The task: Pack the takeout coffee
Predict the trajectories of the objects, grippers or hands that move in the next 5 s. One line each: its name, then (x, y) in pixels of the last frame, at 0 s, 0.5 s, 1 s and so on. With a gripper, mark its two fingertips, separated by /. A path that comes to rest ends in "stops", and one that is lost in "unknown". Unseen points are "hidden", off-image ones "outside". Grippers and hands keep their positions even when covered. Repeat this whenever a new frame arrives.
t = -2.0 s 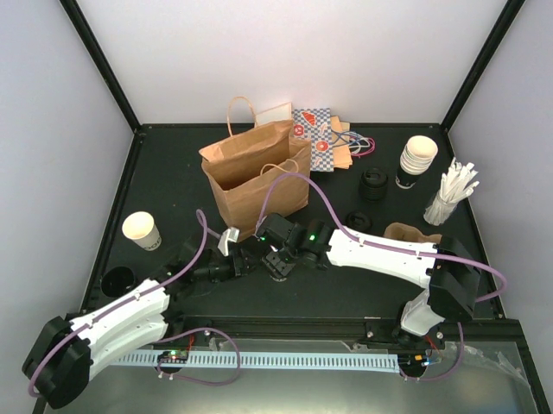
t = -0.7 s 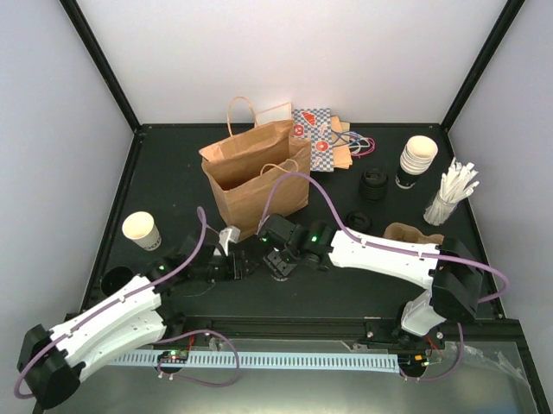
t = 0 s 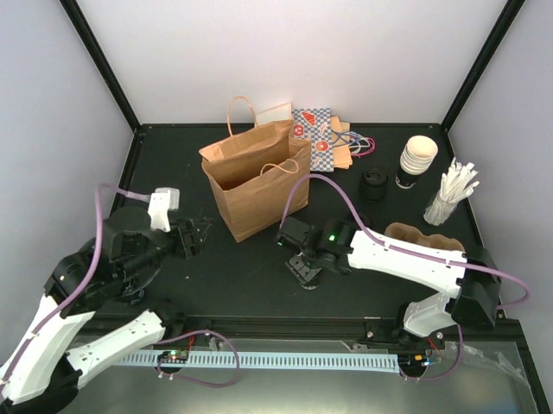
brown paper bag: (257, 179) (257, 179) (257, 179) (258, 180) (258, 182) (261, 195) (269, 242) (268, 270) (273, 276) (279, 280) (285, 284)
black lidded coffee cup: (308, 274) (291, 216) (278, 141) (280, 154) (282, 168) (288, 203) (288, 256) (271, 277) (264, 277) hidden hidden
second black lidded cup: hidden hidden hidden hidden (269, 194) (266, 203) (278, 232) (294, 253) (291, 258) (294, 265) (297, 272)
brown pulp cup carrier: hidden hidden hidden hidden hidden (255, 210) (259, 238) (267, 252) (269, 258) hidden hidden
robot's left gripper: (194, 221)/(214, 222) (170, 173)/(200, 172) (197, 145)/(228, 152) (219, 135)/(242, 143) (239, 139)/(243, 141) (253, 162)/(253, 162) (256, 205)/(256, 206) (266, 225)/(266, 226) (269, 229)/(269, 229) (270, 232)/(271, 234) (255, 211)/(271, 235)
robot's right gripper: (296, 269)/(313, 252) (292, 217)/(313, 198) (284, 147)/(311, 129) (270, 126)/(297, 113) (280, 154)/(304, 141) (291, 201)/(310, 186) (289, 259)/(305, 240) (268, 287)/(282, 262) (258, 286)/(271, 261) (250, 291)/(260, 265) (262, 297)/(269, 272)

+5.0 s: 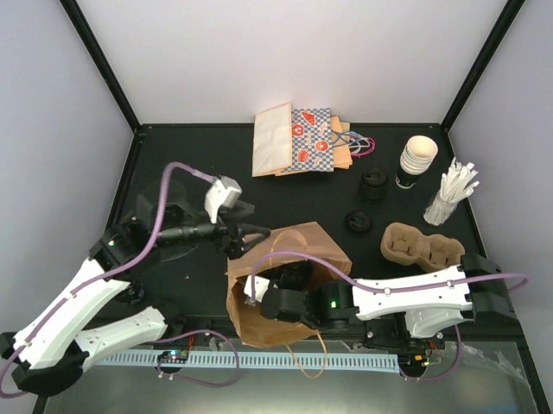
robot's left gripper: (252, 208)/(269, 232) (219, 218)/(243, 215) (228, 223)/(249, 217) (241, 227)/(258, 219) (249, 236)/(262, 227) (251, 240)/(262, 232) (253, 243)/(263, 234) stops
robot's right gripper: (262, 297)/(269, 272) (256, 301)/(263, 276) (256, 302)/(261, 278) (256, 300)/(260, 276) (259, 297)/(261, 274) (258, 284)/(260, 261) (254, 279)/(256, 256) (250, 277)/(253, 255) (249, 278)/(250, 256) (248, 279)/(250, 257) (246, 282)/(246, 262)

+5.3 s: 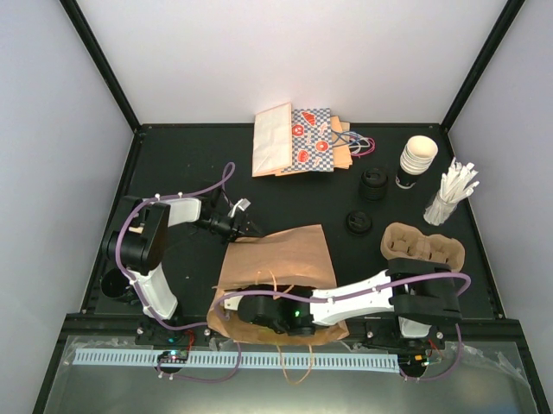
brown paper bag: (278, 288) (277, 290) (277, 288) (279, 287) (280, 296) (279, 298) (283, 300) (289, 300) (292, 302) stops
robot's left gripper: (257, 245)/(264, 237) (259, 243)/(267, 236) (261, 246)/(270, 239) (260, 253)/(269, 246) (260, 256)/(269, 249) (260, 256)/(269, 250) (260, 258)/(270, 251) (260, 261)/(270, 254) stops
robot's right gripper: (245, 283)/(246, 263) (246, 280)/(245, 261) (249, 269)/(247, 257) (252, 272)/(250, 259) (254, 285)/(255, 271) (254, 286)/(257, 268) (258, 290)/(260, 273) (261, 290)/(263, 272) (264, 295)/(267, 268) stops

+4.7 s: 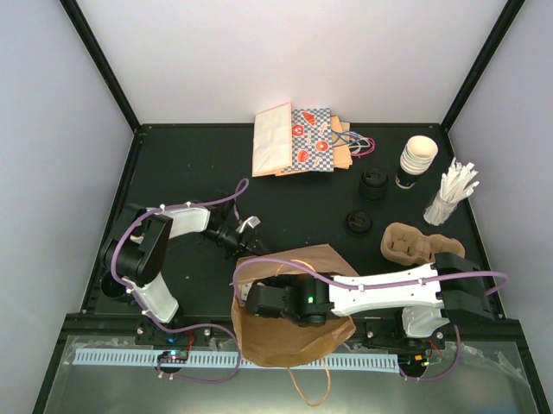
brown paper bag: (294, 304) (289, 304) (286, 302) (284, 299) (283, 281) (281, 253) (281, 244) (289, 246) (273, 236) (270, 230) (268, 238)
robot's left gripper: (260, 264)/(270, 256) (262, 262)/(271, 255) (265, 260)/(273, 253) (265, 260)/(274, 253) (256, 248)/(271, 237) (217, 213)/(239, 210) (205, 232)/(222, 234) (225, 233)/(228, 233) (221, 220)/(222, 220) (225, 209)/(226, 209) (227, 204)/(227, 204)
robot's right gripper: (266, 296)/(269, 268) (264, 291)/(265, 269) (261, 287)/(261, 268) (255, 285)/(255, 268) (253, 284)/(255, 268) (260, 256)/(265, 241) (258, 253)/(263, 239) (257, 258)/(267, 236) (257, 247)/(276, 214) (259, 244)/(286, 216) (251, 283)/(273, 250)

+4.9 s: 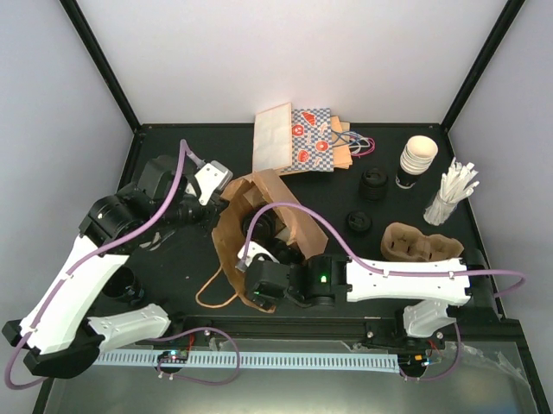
brown paper bag: (267, 237) (271, 242) (273, 245) (272, 240) (273, 235) (277, 239) (282, 250) (284, 262) (283, 262) stops
robot's left gripper: (227, 203)/(227, 204) (230, 213)/(230, 214) (234, 217)/(235, 218) (235, 217)/(235, 217) (234, 215)/(235, 216) (238, 224)/(239, 224) (244, 240)/(247, 241) (214, 227)/(240, 233) (209, 226)/(235, 221) (213, 223)/(235, 215) (224, 223)/(242, 213)
robot's right gripper: (250, 285)/(273, 252) (250, 270)/(275, 239) (253, 262)/(276, 233) (250, 255)/(273, 228) (252, 248)/(268, 228) (262, 249)/(276, 230) (276, 259)/(288, 239) (275, 276)/(285, 258) (275, 276)/(281, 265) (276, 268)/(281, 260) (274, 262)/(279, 253)

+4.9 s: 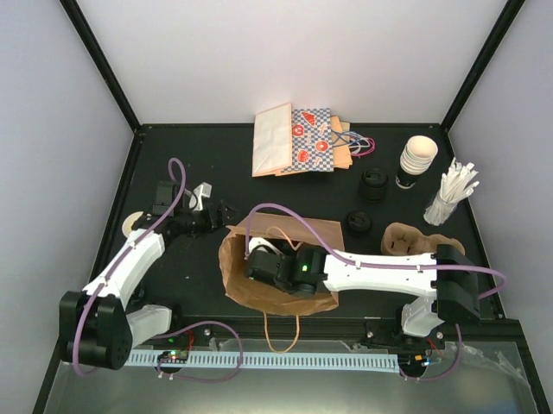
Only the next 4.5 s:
brown paper bag: (282, 264) (278, 268) (283, 265) (285, 271) (285, 276) (284, 279) (286, 277) (293, 268) (295, 271) (287, 272)
robot's left gripper: (221, 224)/(240, 214) (227, 222)/(244, 213) (228, 223)/(245, 214) (232, 226)/(248, 216) (229, 212)/(246, 209) (244, 231)/(251, 246) (249, 256)/(252, 261) (255, 258)/(256, 259) (261, 264)/(261, 264) (254, 272)/(254, 272)
robot's right gripper: (275, 261)/(280, 253) (274, 257)/(274, 257) (276, 252)/(278, 250) (261, 274)/(276, 246) (264, 294)/(282, 263) (274, 290)/(294, 259) (274, 291)/(294, 261) (263, 287)/(291, 263) (266, 291)/(294, 269) (256, 294)/(284, 272)

